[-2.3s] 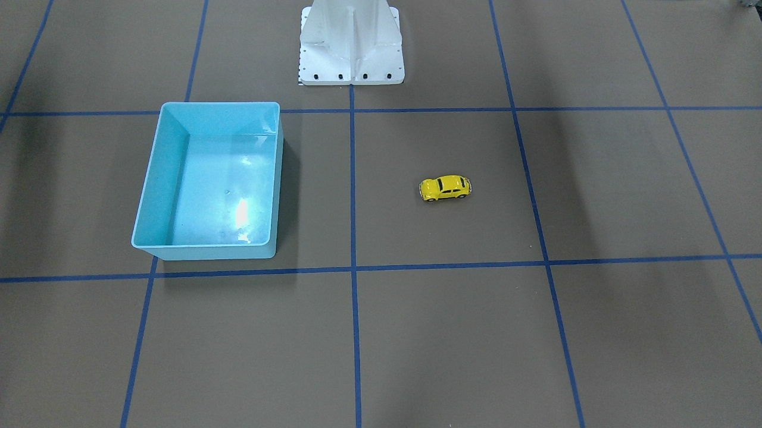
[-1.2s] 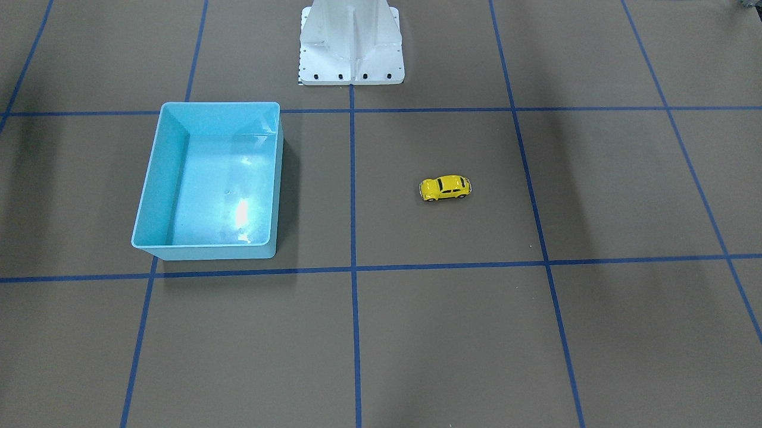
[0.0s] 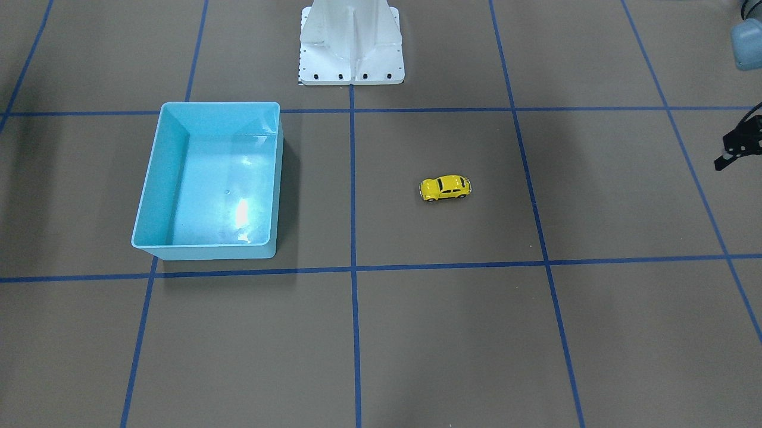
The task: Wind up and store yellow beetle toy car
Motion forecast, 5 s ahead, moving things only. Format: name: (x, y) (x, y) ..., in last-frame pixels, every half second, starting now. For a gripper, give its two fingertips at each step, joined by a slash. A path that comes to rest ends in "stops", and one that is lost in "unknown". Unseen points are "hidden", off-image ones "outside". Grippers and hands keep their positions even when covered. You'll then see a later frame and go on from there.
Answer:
robot's left gripper: (723, 192)/(676, 172) (607, 207)/(567, 178) (510, 203)/(479, 172) (461, 195)/(442, 162) (450, 195)/(441, 161) (437, 206)/(429, 171) (435, 206)/(427, 172) (435, 205)/(427, 171) (436, 206)/(431, 181) (435, 203)/(431, 185) (455, 209)/(450, 190)

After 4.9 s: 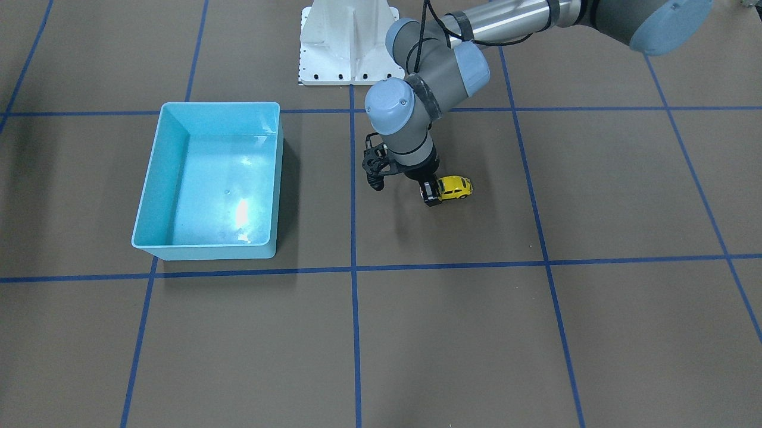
yellow beetle toy car: (446, 189) (474, 197) (502, 204) (522, 210) (523, 213) (525, 214) (526, 214) stops
robot's left gripper: (444, 206)/(439, 187) (490, 214)/(483, 194) (512, 220)/(508, 199) (510, 223)/(508, 201) (513, 226)/(511, 205) (513, 225)/(511, 205) (517, 224)/(515, 204) (516, 226)/(516, 206) stops

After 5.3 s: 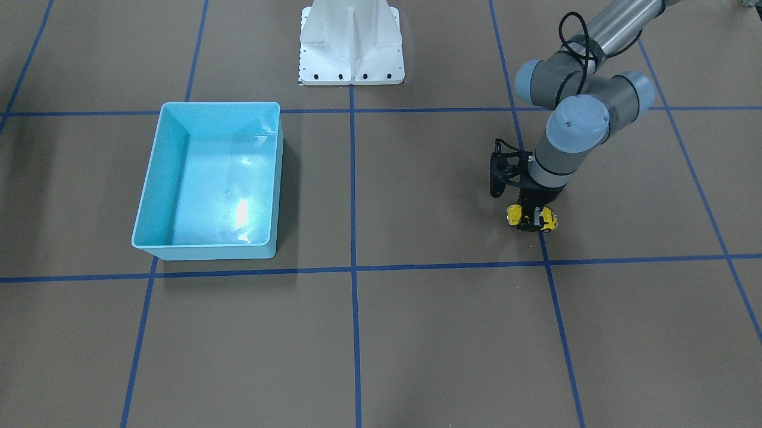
yellow beetle toy car: (532, 218) (542, 217) (552, 216) (563, 215) (574, 214) (585, 213) (595, 213) (604, 214) (612, 214) (619, 213) (625, 212)
robot's left gripper: (520, 229)/(519, 210) (527, 229)/(526, 210) (539, 228)/(538, 209) (551, 227)/(550, 208) (560, 225)/(559, 206) (573, 224)/(572, 205) (582, 224)/(581, 205) (593, 226)/(593, 207) (600, 225)/(600, 206) (607, 223)/(607, 205) (612, 223)/(611, 204)

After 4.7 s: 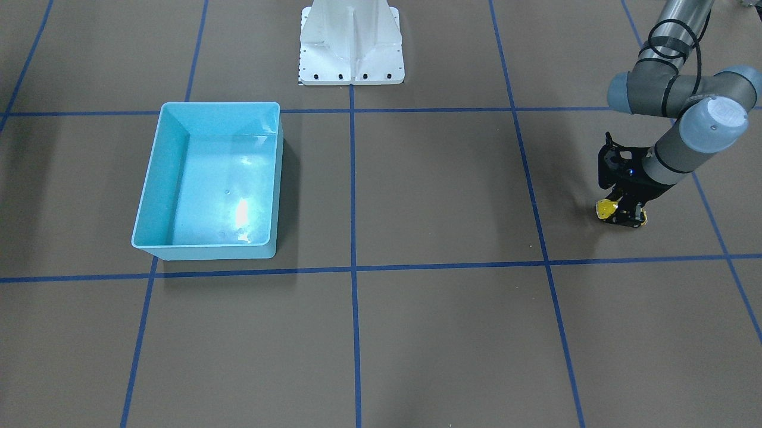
yellow beetle toy car: (621, 213) (627, 212) (526, 198) (417, 184) (351, 172) (320, 165) stops
robot's left gripper: (610, 223)/(609, 205) (613, 223)/(613, 204) (620, 228)/(619, 197) (626, 230)/(623, 196) (647, 233)/(629, 199) (696, 225)/(654, 203) outside/(741, 194) outside outside outside outside
robot's right gripper: outside outside outside outside outside outside outside outside outside (76, 154)/(19, 185) (233, 126)/(200, 163)

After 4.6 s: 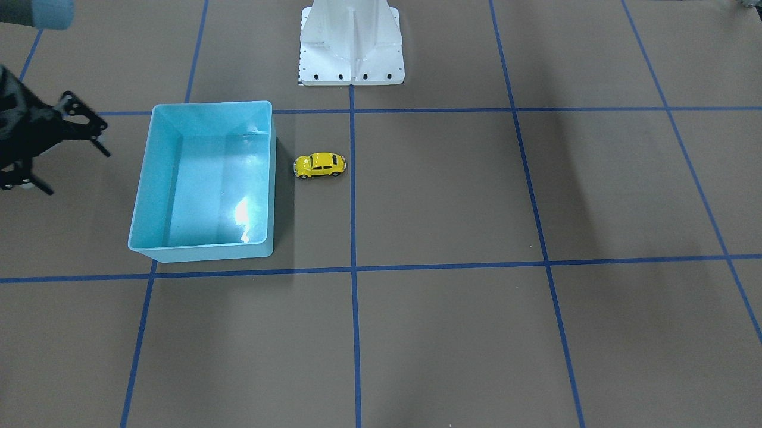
yellow beetle toy car: (320, 165) (320, 165) (320, 165) (320, 165) (320, 165) (320, 166) (321, 167) (321, 168) (343, 159) (335, 135) (287, 115)
robot's right gripper: (110, 152)/(58, 185) (250, 121)/(221, 158) (300, 99)/(289, 135) (310, 105)/(308, 138) (317, 128)/(318, 160) (321, 140)/(322, 172) (319, 149)/(320, 180) (320, 157)/(321, 179) (338, 152)/(339, 168) (337, 117)/(336, 137) (217, 97)/(216, 117)

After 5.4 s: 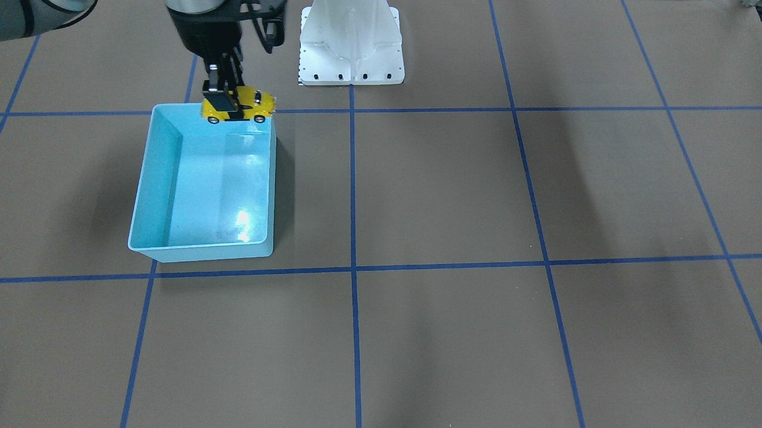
yellow beetle toy car: (238, 106) (224, 153) (211, 199) (210, 208) stops
robot's right gripper: (192, 131)/(193, 151) (200, 182)/(201, 200) (210, 196)/(211, 213) (213, 185)/(216, 214) (190, 161)/(178, 203) (43, 174)/outside outside outside outside outside outside

